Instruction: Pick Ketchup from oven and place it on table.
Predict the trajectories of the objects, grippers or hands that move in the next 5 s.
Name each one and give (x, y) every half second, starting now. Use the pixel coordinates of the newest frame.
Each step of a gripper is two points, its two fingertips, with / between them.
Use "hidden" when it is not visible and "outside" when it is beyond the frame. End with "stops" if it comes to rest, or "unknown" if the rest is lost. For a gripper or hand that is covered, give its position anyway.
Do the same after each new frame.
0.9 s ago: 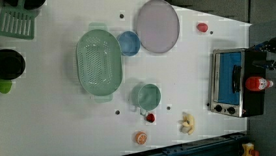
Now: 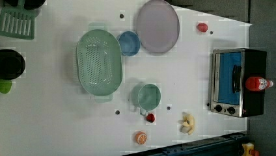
red ketchup bottle: (258, 84) (258, 84) (258, 84) (260, 85) (263, 79) (249, 53) (209, 55) (192, 77) (185, 82) (182, 78) (179, 75)
black robot gripper: outside outside (269, 74)/(268, 92) (266, 76)/(265, 92) (266, 71)/(267, 87) (246, 47)/(254, 65) (204, 52)/(216, 66) (186, 74)/(199, 85) (179, 78)/(191, 88) (220, 67)/(229, 82) (261, 56)/(267, 76)

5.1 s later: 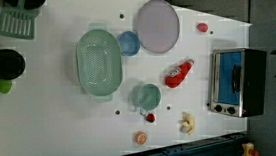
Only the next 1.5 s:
black robot gripper: (270, 53)/(275, 74) (251, 63)/(262, 84) (250, 63)/(261, 84) (259, 61)/(268, 83)

